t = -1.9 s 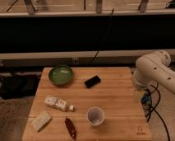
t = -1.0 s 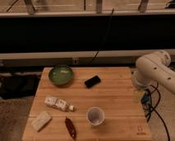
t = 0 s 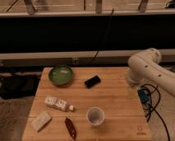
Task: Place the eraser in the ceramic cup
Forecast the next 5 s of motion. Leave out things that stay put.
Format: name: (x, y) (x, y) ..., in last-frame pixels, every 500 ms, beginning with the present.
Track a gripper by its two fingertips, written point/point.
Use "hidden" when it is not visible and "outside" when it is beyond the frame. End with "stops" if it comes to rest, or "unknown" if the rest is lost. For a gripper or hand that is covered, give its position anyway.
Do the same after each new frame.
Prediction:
robot's right gripper: (130, 98)/(124, 79) (125, 94)/(119, 76) (118, 90)/(112, 72) (113, 86)/(107, 70) (110, 85)/(103, 70) (107, 85)/(100, 70) (105, 85)/(97, 71) (103, 85)/(94, 72) (101, 86)/(92, 73) (98, 86)/(89, 75) (98, 87)/(87, 76)

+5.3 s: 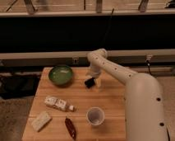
black eraser: (92, 82) (92, 82) (92, 82) (92, 82) (94, 83) (95, 84) (95, 84) (95, 83) (95, 83) stops
robot's right gripper: (97, 88)/(86, 77) (97, 89)/(86, 79) (97, 90)/(86, 80) (96, 90)/(86, 81) (93, 88)/(89, 85) (91, 86)/(91, 86) (91, 86)/(91, 85) (91, 85)/(91, 85) stops

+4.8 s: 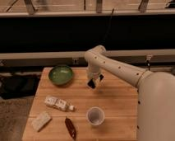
black eraser: (95, 81) (97, 81) (99, 83) (100, 86) (101, 88) (102, 92) (103, 96) (103, 100) (102, 103) (101, 105) (101, 107)
robot's right gripper: (92, 84)/(91, 84) (93, 85)/(92, 84) (95, 86)/(94, 86) (96, 89)/(95, 88) (97, 90)/(96, 90) (98, 94)/(97, 93) (99, 99)/(98, 98) (99, 103)/(98, 102) (98, 106)/(97, 106) (97, 108)/(96, 108) (97, 110)/(96, 109)

